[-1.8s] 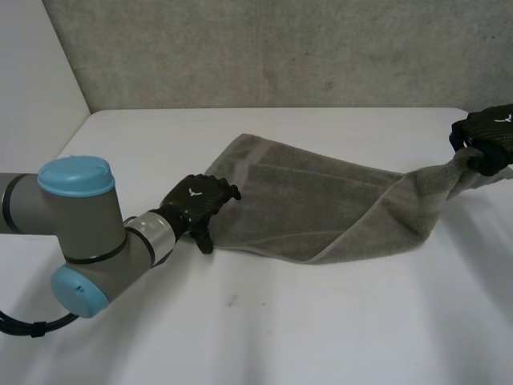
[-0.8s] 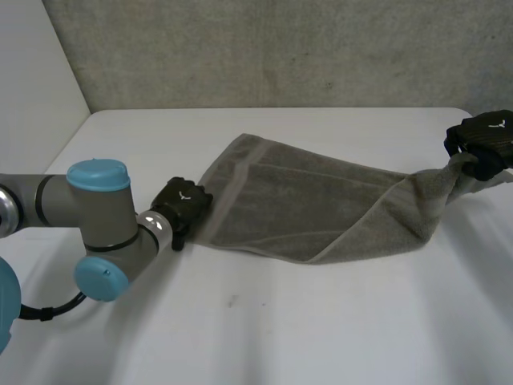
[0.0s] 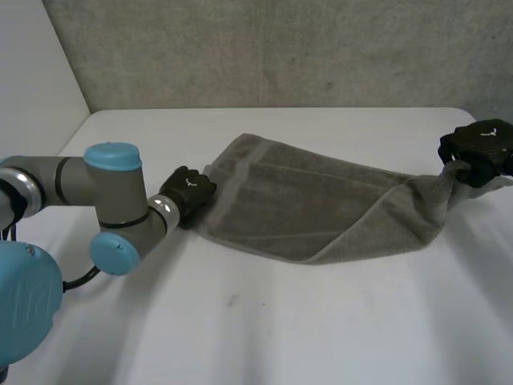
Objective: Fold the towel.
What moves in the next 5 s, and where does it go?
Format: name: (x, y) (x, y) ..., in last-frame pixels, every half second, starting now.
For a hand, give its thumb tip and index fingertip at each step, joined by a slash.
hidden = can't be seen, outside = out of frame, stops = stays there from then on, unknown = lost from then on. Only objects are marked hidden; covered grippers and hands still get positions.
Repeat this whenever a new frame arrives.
gray towel: (325, 205) (323, 206) (316, 221) (307, 246) (276, 130) (294, 183) (313, 236) stops
left hand: (188, 225)/(210, 201) (175, 209)/(195, 188) (153, 199)/(170, 181) (124, 193)/(139, 176) (92, 68)/(106, 48) (114, 148)/(129, 128) (137, 229)/(152, 208) (139, 228)/(154, 207) (137, 227)/(153, 205) (133, 216)/(148, 195) (123, 191)/(139, 170)
right hand: (462, 177)/(446, 162) (467, 173)/(452, 157) (465, 179)/(450, 162) (458, 192)/(442, 174) (481, 85)/(472, 55) (492, 180)/(457, 135) (503, 275)/(442, 215) (394, 239)/(366, 208) (384, 239)/(364, 222) (397, 221)/(376, 206) (427, 176)/(408, 161)

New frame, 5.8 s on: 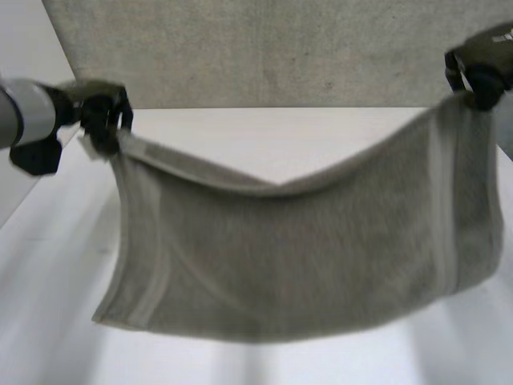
gray towel: (306, 238) (273, 120) (274, 179) (281, 212) (290, 218) (296, 223) (296, 225) (328, 227) (359, 230) (375, 233) (324, 237)
left hand: (108, 150)/(125, 131) (135, 158)/(146, 136) (116, 219)/(131, 197) (114, 248)/(131, 227) (132, 229)/(147, 210) (147, 213)/(160, 189) (147, 208)/(162, 154) (150, 215)/(163, 153) (153, 223)/(164, 151) (156, 229)/(166, 151) (159, 233)/(170, 153)
right hand: (476, 104)/(459, 89) (419, 128)/(404, 115) (453, 195)/(436, 180) (463, 222)/(446, 206) (442, 194)/(429, 178) (425, 170)/(412, 146) (422, 164)/(402, 111) outside outside outside (265, 243)/(251, 223)

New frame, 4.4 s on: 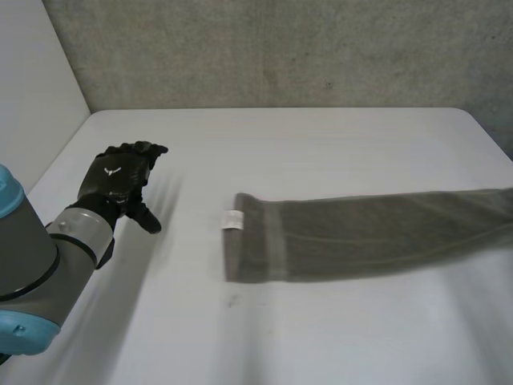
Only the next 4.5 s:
gray towel: (385, 232) (334, 236) (324, 236) (325, 238) (325, 238) (323, 238) (322, 239) (322, 239) (312, 236) (300, 242)
left hand: (155, 229)/(165, 150) (159, 232)/(169, 153) (164, 237)/(176, 157) (177, 241)/(196, 161) (204, 244)/(235, 164) (203, 248)/(234, 168) (201, 250)/(233, 170) (202, 250)/(233, 170) (200, 247)/(231, 166) (208, 220)/(234, 136)
right hand: outside (265, 243)/(251, 223) (333, 246)/(306, 209) (407, 280)/(379, 214) (349, 259)/(323, 199) (316, 284)/(288, 223) (323, 314)/(282, 250) (395, 278)/(370, 247) (333, 239)/(314, 211) (332, 228)/(308, 166)

